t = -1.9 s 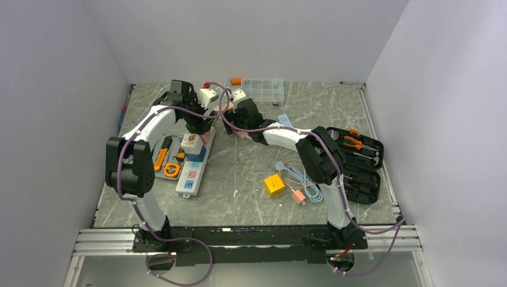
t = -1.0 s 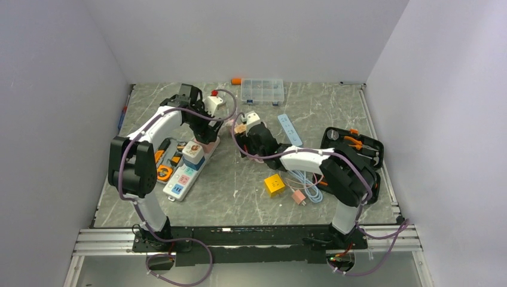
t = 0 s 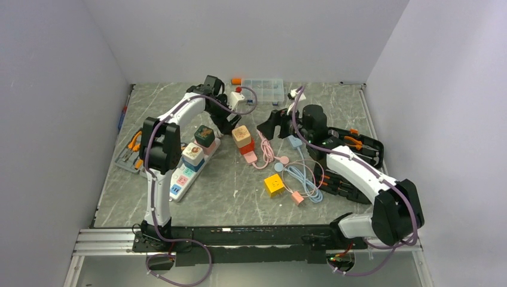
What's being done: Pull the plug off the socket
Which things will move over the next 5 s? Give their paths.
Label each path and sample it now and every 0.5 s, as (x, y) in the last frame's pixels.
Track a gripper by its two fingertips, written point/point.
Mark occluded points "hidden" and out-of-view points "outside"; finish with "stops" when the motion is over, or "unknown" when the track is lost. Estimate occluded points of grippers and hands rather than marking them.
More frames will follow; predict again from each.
blue cube adapter: (194, 162) (194, 162) (195, 163) (195, 164) (194, 166) (191, 167) (190, 168) (190, 169) (186, 173) (189, 176) (194, 173)
white cube adapter: (193, 154) (192, 155) (192, 156) (191, 157) (190, 160) (188, 163) (187, 164) (186, 166) (183, 177) (194, 181) (203, 175)
pink cube adapter: (208, 145) (208, 146) (209, 146) (209, 147) (208, 148) (207, 149) (206, 150) (205, 151) (202, 155) stops
dark green cube adapter: (204, 136) (205, 136) (205, 137) (205, 138) (204, 142) (203, 144) (202, 145) (201, 147) (198, 157) (208, 160) (211, 155)
tan cube adapter: (242, 136) (240, 137) (239, 139) (238, 143) (235, 150) (231, 153) (229, 155) (232, 154) (247, 139) (249, 147) (247, 150)
red cube adapter: (246, 146) (246, 146) (246, 145) (246, 145) (245, 147) (243, 149) (242, 150) (246, 150) (263, 141) (264, 146) (263, 147)
pink power strip: (246, 148) (245, 147) (245, 146) (245, 145) (244, 146) (243, 146) (242, 148) (247, 148) (267, 139) stops
robot's left gripper: (223, 120)/(232, 134) (226, 130)/(229, 136) (229, 132)/(230, 134) (232, 130)/(232, 132) (231, 131)/(232, 133) (230, 132)/(230, 134) (228, 133)/(228, 135) (230, 136)/(229, 138) (227, 137)/(227, 140) (229, 137)/(228, 139) (224, 133)/(223, 135)
robot's right gripper: (257, 127)/(273, 121) (254, 118)/(267, 115) (251, 124)/(263, 124) (244, 123)/(254, 124) (234, 133)/(243, 133) (236, 134)/(238, 134) (235, 136)/(237, 135) (238, 138)/(241, 138) (264, 131)/(268, 133) (263, 135)/(267, 135) (263, 136)/(267, 136)

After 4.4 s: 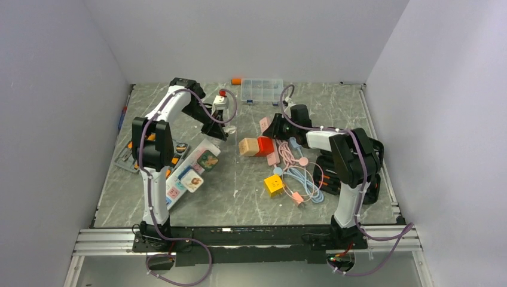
blue cube adapter: (189, 176) (194, 173) (199, 170) (203, 167) stops
white cube adapter: (193, 182) (202, 176) (211, 170) (219, 166) stops
pink cube adapter: (204, 158) (203, 154) (202, 150) (201, 147) (201, 147) (201, 147) hidden hidden hidden hidden hidden
dark green cube adapter: (208, 161) (211, 156) (214, 151) (216, 147) (216, 147) (216, 147) hidden hidden hidden hidden hidden
tan cube adapter: (249, 147) (248, 149) (247, 152) (245, 154) (239, 152) (234, 151) hidden hidden hidden hidden hidden
red cube adapter: (265, 146) (263, 147) (262, 149) (261, 150) (256, 149) (252, 148) hidden hidden hidden hidden hidden
pink power strip: (269, 142) (268, 142) (267, 142) (266, 142) (263, 140) (261, 137) (260, 135) (261, 133) (260, 132) (259, 132) (255, 133)
robot's left gripper: (228, 137)/(228, 139) (226, 133)/(226, 135) (206, 129)/(207, 131) (193, 115)/(202, 126) (228, 119)/(231, 141) (244, 126)/(246, 150) (248, 135)/(249, 159) (250, 137)/(251, 156) (248, 136)/(250, 151) (247, 135)/(248, 150) (242, 135)/(244, 151)
robot's right gripper: (263, 134)/(268, 135) (263, 136)/(267, 136) (262, 135)/(267, 134) (260, 136)/(265, 135) (255, 136)/(260, 135) (253, 132)/(258, 131) (253, 128)/(258, 127) (254, 128)/(260, 127) (256, 126)/(261, 125) (256, 125)/(261, 125) (251, 127)/(269, 125)

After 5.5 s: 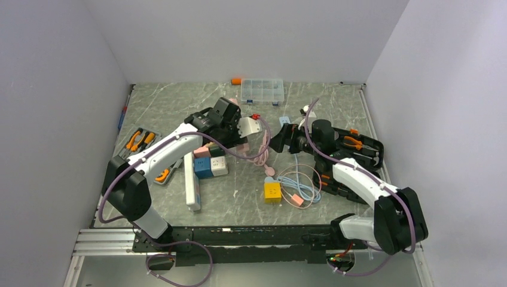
tan cube adapter: hidden hidden (222, 138) (222, 135) (226, 135) (229, 137) (230, 137) (209, 144) (216, 146) (230, 147) (233, 155)
pink power strip: (238, 127) hidden hidden hidden (254, 113) (255, 116) (254, 116) (290, 123) (292, 126) stops
light blue power strip: (288, 132) hidden hidden hidden hidden hidden hidden hidden hidden (300, 132) (300, 132)
robot's left gripper: (227, 129)/(231, 144) (232, 124)/(237, 139) (235, 125)/(240, 140) (236, 122)/(241, 136) (240, 121)/(245, 136) (241, 124)/(246, 139) (241, 124)/(245, 139) (224, 129)/(228, 145) (229, 138)/(234, 152) (242, 140)/(250, 151) (239, 141)/(254, 150)
robot's right gripper: (267, 142)/(282, 141) (248, 148)/(263, 144) (240, 142)/(251, 140) (242, 140)/(247, 139) (248, 139)/(253, 138) (250, 142)/(255, 141) (251, 141)/(256, 140) (287, 141)/(293, 143) (279, 137)/(298, 142) (290, 128)/(311, 134) (292, 131)/(313, 138)

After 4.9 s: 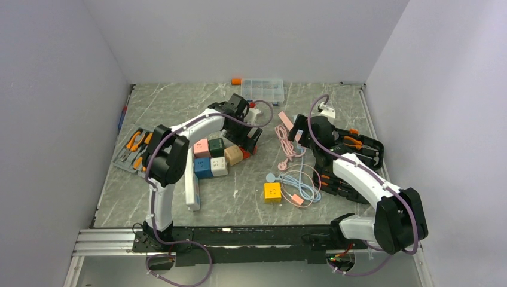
tan cube adapter: (233, 155) (233, 155) (233, 155) (238, 164) (242, 173) (242, 174) (242, 174) (242, 174) (242, 174) (240, 170) (241, 168)
red cube adapter: (246, 148) (246, 147) (246, 147) (255, 162) (258, 174) (258, 174) (257, 174) (257, 174) (257, 176) (252, 184) (251, 182)
yellow cube adapter: (273, 193) (273, 193) (273, 193) (273, 193) (273, 193) (273, 193) (285, 194) (296, 193) stops
coiled light blue cable: (297, 186) (297, 186) (297, 186) (297, 186) (297, 186) (297, 186) (303, 187) (309, 188) stops
small pink charger: (297, 200) (297, 200) (297, 200) (297, 200) (297, 200) (297, 200) (301, 201) (308, 203) stops
robot's left gripper: (238, 144)/(253, 153) (219, 113)/(233, 119) (197, 134)/(211, 147) (187, 138)/(202, 155) (185, 141)/(200, 158) (183, 141)/(198, 158) (180, 141)/(196, 158) (181, 145)/(196, 163) (182, 147)/(196, 165) stops
robot's right gripper: (292, 131)/(313, 138) (269, 133)/(291, 134) (238, 129)/(258, 126) (245, 148)/(264, 144) (260, 151)/(280, 147) (254, 181)/(257, 179) (266, 190)/(267, 190) (266, 173)/(282, 167) (245, 177)/(259, 163) (242, 193)/(255, 176) (244, 186)/(258, 172)

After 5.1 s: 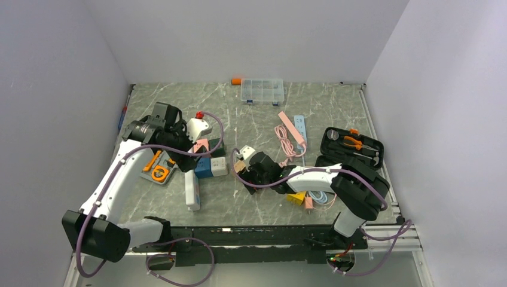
tan cube adapter: (241, 168) (239, 165) (236, 157) (234, 158) (235, 157) (240, 157) (244, 156) hidden hidden hidden hidden
red cube adapter: (251, 182) (250, 177) (248, 169) (246, 168) (247, 168) (250, 169) (254, 169) (260, 176) (268, 187) stops
robot's left gripper: (183, 148)/(196, 167) (192, 139)/(194, 167) (226, 158)/(217, 174) (238, 155)/(225, 168) (240, 156)/(233, 164) (244, 155)/(235, 163) (251, 156)/(242, 164) (244, 147)/(234, 155) (221, 136)/(212, 146) (231, 112)/(229, 128) (233, 127)/(234, 141)
robot's right gripper: (245, 184)/(256, 173) (245, 180)/(255, 170) (240, 175)/(248, 164) (238, 176)/(245, 166) (236, 176)/(243, 166) (240, 176)/(248, 167) (247, 178)/(255, 168) (257, 186)/(266, 178) (264, 192)/(275, 186) (267, 185)/(280, 180) (263, 180)/(284, 175)

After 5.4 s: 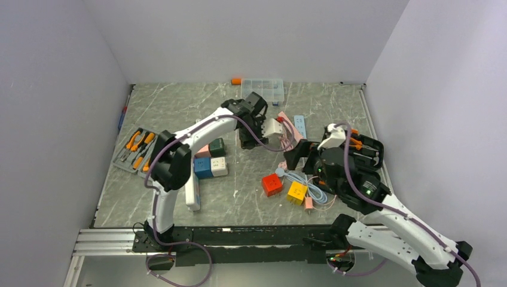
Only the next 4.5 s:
white cube adapter: (219, 166) (219, 166) (219, 166) (219, 166) (219, 166) (219, 166) (219, 170) (220, 175) (220, 179) (219, 182)
pink cube adapter: (201, 147) (201, 147) (201, 147) (201, 147) (201, 147) (201, 147) (205, 150) (209, 152) (216, 154) (221, 155)
dark green cube adapter: (216, 147) (216, 147) (216, 147) (216, 147) (216, 147) (216, 147) (220, 151) (225, 155) (230, 161) (233, 166)
tan cube adapter: (244, 140) (249, 145) (254, 150) (260, 156) (265, 161) (268, 164) (268, 164) (268, 164) hidden hidden
robot's left gripper: (251, 136)/(252, 149) (269, 152)/(271, 165) (265, 144)/(270, 162) (179, 104)/(198, 114) (158, 148)/(177, 153) (172, 153)/(187, 157) (181, 140)/(195, 143) (196, 143)/(207, 147) (214, 140)/(225, 146) (170, 139)/(186, 146)
robot's right gripper: (285, 153)/(308, 154) (301, 160)/(325, 163) (302, 152)/(327, 155) (284, 150)/(309, 149) (240, 149)/(262, 142) (221, 153)/(241, 141) (242, 152)/(264, 142) (254, 160)/(277, 152) (260, 163)/(283, 155) (224, 170)/(242, 156)

